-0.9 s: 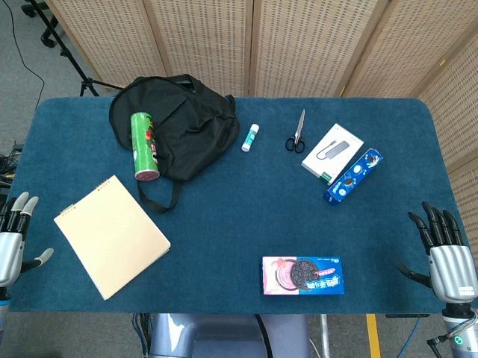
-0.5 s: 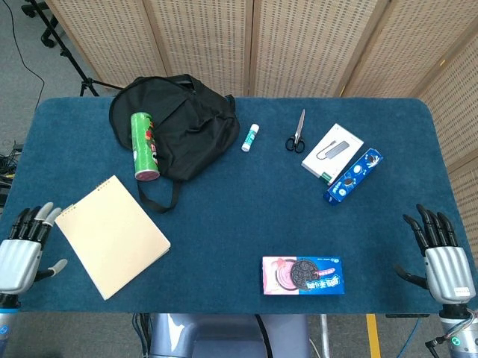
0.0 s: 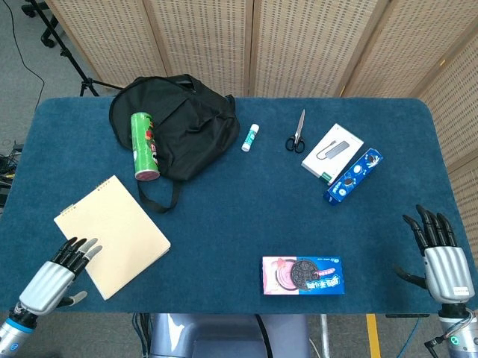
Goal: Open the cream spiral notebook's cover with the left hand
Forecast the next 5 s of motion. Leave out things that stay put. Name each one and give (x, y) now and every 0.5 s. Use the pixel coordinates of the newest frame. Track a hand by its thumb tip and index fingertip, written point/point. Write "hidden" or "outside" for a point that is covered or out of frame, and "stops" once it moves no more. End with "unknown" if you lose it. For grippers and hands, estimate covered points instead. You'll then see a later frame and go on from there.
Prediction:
cream spiral notebook: (111, 236) (111, 236) (111, 236) (111, 236) (111, 236) (112, 234) (112, 233) (116, 244) (125, 264) (133, 280) (136, 286)
left robot hand: (86, 293)/(102, 247) (101, 300)/(119, 260) (102, 301)/(119, 268) (104, 300)/(122, 268) (105, 297)/(122, 268) (105, 293)/(118, 275) (104, 291)/(114, 280) (111, 300)/(120, 292) (123, 319)/(131, 312) (127, 336)/(136, 328) (123, 335)/(133, 326)

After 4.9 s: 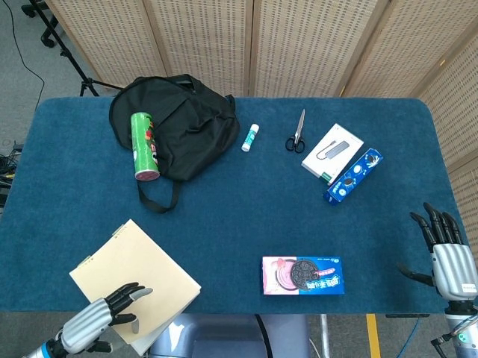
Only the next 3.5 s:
cream spiral notebook: (135, 285) (138, 289) (132, 287) (109, 263) (94, 243) (86, 232) (92, 236) (92, 236)
left robot hand: (125, 342)/(136, 333) (115, 307)/(122, 299) (87, 256)/(87, 248) (55, 207)/(45, 200) (34, 174)/(22, 169) (24, 158)/(9, 156) (36, 163)/(3, 160) (66, 186)/(22, 139)

